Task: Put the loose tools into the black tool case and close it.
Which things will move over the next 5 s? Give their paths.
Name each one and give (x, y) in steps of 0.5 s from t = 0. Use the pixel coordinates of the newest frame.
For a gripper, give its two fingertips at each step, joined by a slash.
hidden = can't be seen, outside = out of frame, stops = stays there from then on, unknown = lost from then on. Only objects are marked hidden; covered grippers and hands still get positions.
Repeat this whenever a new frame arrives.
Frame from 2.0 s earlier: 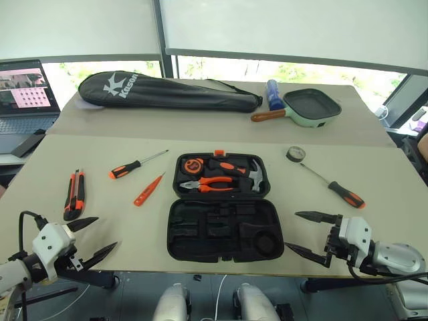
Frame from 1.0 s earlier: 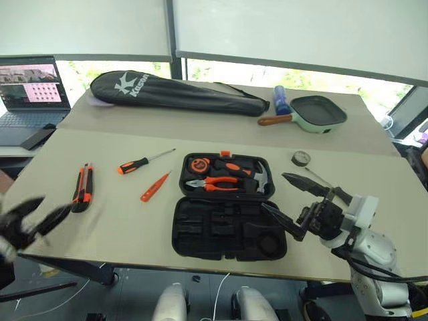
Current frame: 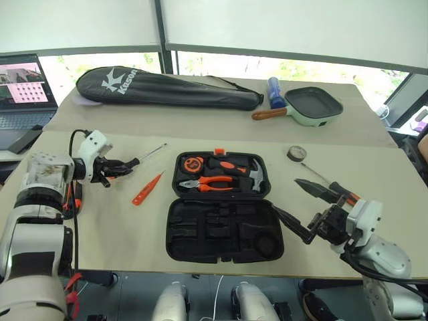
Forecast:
small orange-black screwdriver: (132, 164) (168, 178) (211, 205) (211, 205) (215, 205) (217, 205) (212, 206) stops
large orange-black screwdriver: (338, 189) (342, 191) (344, 192) (343, 191) (345, 192) (345, 193) (340, 189) (338, 188) (347, 191) (336, 197) (229, 205)
orange voltage tester pen: (147, 190) hidden hidden hidden (156, 186) (157, 187) (151, 190) stops
orange-black utility knife: (74, 195) (77, 192) (81, 190) (80, 190) (83, 190) (86, 190) (79, 193) stops
left gripper: (131, 164)/(132, 171) (165, 176)/(167, 183) (206, 201)/(206, 208) (216, 195)/(216, 203) (220, 199)/(219, 204) (213, 196)/(214, 206) (164, 184)/(172, 215) (164, 190)/(170, 223) (179, 191)/(184, 226) (177, 194)/(182, 230) (154, 209)/(158, 245)
right gripper: (294, 180)/(271, 205) (305, 189)/(285, 217) (310, 204)/(294, 234) (306, 206)/(291, 236) (306, 206)/(290, 235) (324, 212)/(304, 236) (387, 225)/(356, 238) (374, 195)/(350, 209) (360, 188)/(345, 200) (345, 197)/(340, 206) (239, 201)/(243, 211)

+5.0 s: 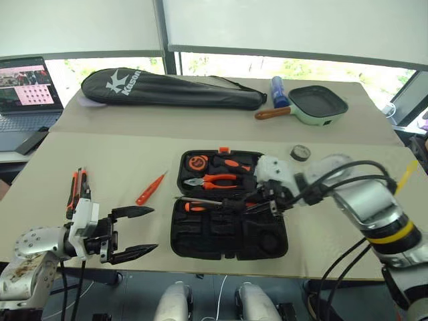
large orange-black screwdriver: (229, 205) (235, 209) (242, 214) (240, 215) stops
left gripper: (154, 209)/(158, 245) (150, 215)/(154, 250) (148, 218)/(151, 253) (151, 215)/(156, 249) (156, 211)/(161, 246) (160, 209)/(164, 243) (156, 209)/(162, 242) (151, 207)/(160, 239) (126, 209)/(142, 236) (83, 208)/(109, 224) (116, 187)/(138, 197)
right gripper: (239, 201)/(243, 211) (243, 203)/(246, 214) (254, 207)/(255, 218) (246, 205)/(252, 227) (233, 208)/(235, 217) (230, 209)/(231, 213) (230, 210)/(231, 214) (232, 213)/(233, 217) (243, 206)/(243, 219) (281, 182)/(276, 219) (288, 164)/(278, 203)

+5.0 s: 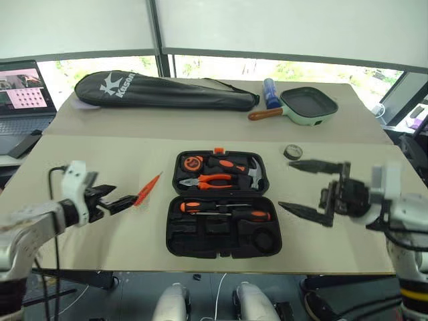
orange voltage tester pen: (146, 190) (148, 187) (167, 169) (207, 214) (202, 221) (204, 220) stops
orange-black utility knife: (72, 196) (81, 190) (81, 190) (79, 191) (80, 191) (81, 191) (85, 190) (82, 191) stops
roll of black tape: (293, 152) (302, 155) stops
black tool case: (223, 205) (229, 207) stops
left gripper: (116, 187)/(138, 197) (139, 187)/(148, 193) (154, 173)/(158, 180) (189, 207)/(189, 218) (186, 215)/(186, 225) (189, 215)/(188, 224) (193, 214)/(193, 224) (193, 212)/(192, 223) (202, 213)/(201, 221) (212, 214)/(211, 220) (212, 215)/(211, 219)
right gripper: (288, 164)/(278, 203) (274, 159)/(267, 197) (289, 172)/(281, 205) (294, 196)/(288, 230) (295, 202)/(290, 237) (294, 204)/(289, 238) (292, 203)/(287, 237) (291, 203)/(287, 237) (292, 202)/(287, 235) (293, 201)/(288, 233) (294, 201)/(286, 232)

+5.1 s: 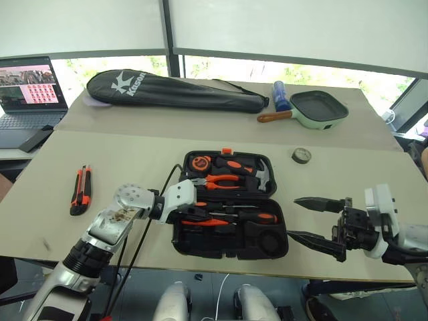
orange-black utility knife: (81, 191) (80, 192) (75, 195) (78, 193) (79, 191) (78, 191) (119, 187) (207, 229) (215, 241) (219, 237) (218, 238)
left gripper: (212, 215)/(211, 219) (206, 217)/(205, 222) (185, 200)/(183, 207) (64, 222)/(94, 229) (41, 215)/(72, 211) (70, 189)/(98, 184) (114, 184)/(128, 188) (203, 219)/(205, 239) (213, 232)/(215, 254) (221, 223)/(222, 246) (223, 231)/(222, 245)
right gripper: (294, 201)/(286, 231) (294, 193)/(285, 223) (294, 190)/(285, 222) (291, 196)/(282, 232) (278, 182)/(267, 220) (271, 172)/(260, 209) (278, 179)/(266, 215) (303, 202)/(290, 237) (306, 215)/(293, 252) (302, 213)/(290, 249) (302, 210)/(289, 245)

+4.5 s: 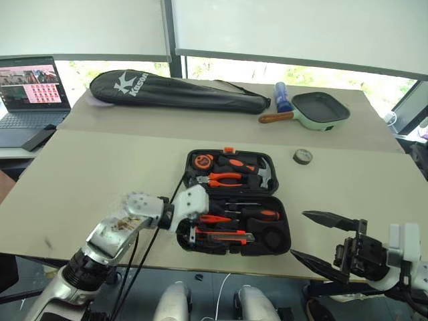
roll of black tape: (302, 156) (302, 156) (302, 156) (301, 157) (300, 156) (297, 154) (296, 153) (297, 152) (290, 156) (275, 189) (269, 224)
left gripper: (221, 223)/(222, 246) (223, 231)/(222, 245) (224, 239)/(223, 243) (200, 215)/(203, 226) (167, 187)/(177, 206) (160, 170)/(170, 191) (172, 167)/(182, 191) (175, 169)/(186, 194) (179, 175)/(187, 202) (186, 199)/(187, 233) (187, 203)/(187, 239)
right gripper: (302, 213)/(290, 249) (302, 210)/(289, 245) (302, 207)/(288, 241) (327, 210)/(309, 236) (360, 215)/(334, 232) (351, 176)/(325, 190) (310, 139)/(293, 154) (291, 150)/(283, 163) (287, 152)/(285, 162) (272, 190)/(275, 198) (267, 228)/(269, 234)

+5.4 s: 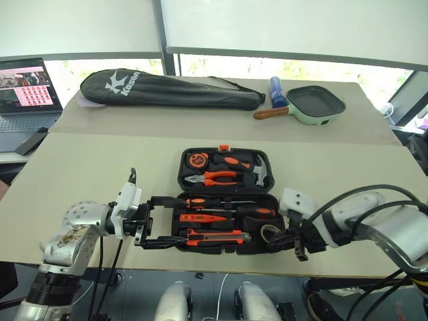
small orange-black screwdriver: (213, 203) (212, 203) (214, 203) (210, 208) (209, 210) (209, 210) (211, 210) (206, 204) (201, 198) hidden hidden
large orange-black screwdriver: (243, 212) (243, 212) (245, 212) (241, 219) (241, 221) (240, 221) (242, 222) (236, 214) (231, 209) hidden hidden
orange voltage tester pen: (204, 218) (203, 218) (205, 217) (200, 224) (199, 225) (199, 226) (201, 225) (196, 219) (191, 213) hidden hidden
orange-black utility knife: (215, 237) (214, 237) (216, 237) (210, 245) (209, 246) (209, 247) (211, 247) (206, 238) (200, 233) hidden hidden
roll of black tape: (270, 234) (269, 236) (270, 237) (266, 247) (265, 249) (265, 249) (267, 250) (261, 239) (254, 234) hidden hidden
black tool case: (228, 203) (227, 203) (229, 203) (225, 209) (224, 210) (223, 211) (225, 211) (221, 198) (216, 196) (216, 216) (214, 220)
left gripper: (187, 203)/(188, 239) (178, 194)/(184, 227) (163, 188)/(165, 191) (178, 195)/(178, 198) (150, 181)/(160, 189) (184, 179)/(189, 181) (183, 177)/(187, 181) (174, 173)/(177, 177) (156, 173)/(160, 180) (134, 185)/(144, 199) (161, 187)/(163, 195)
right gripper: (270, 238)/(270, 245) (268, 233)/(269, 254) (281, 190)/(281, 193) (269, 200)/(270, 204) (285, 190)/(278, 201) (266, 183)/(262, 189) (269, 185)/(265, 191) (267, 178)/(265, 183) (277, 186)/(275, 194) (294, 215)/(289, 230) (264, 246)/(262, 253)

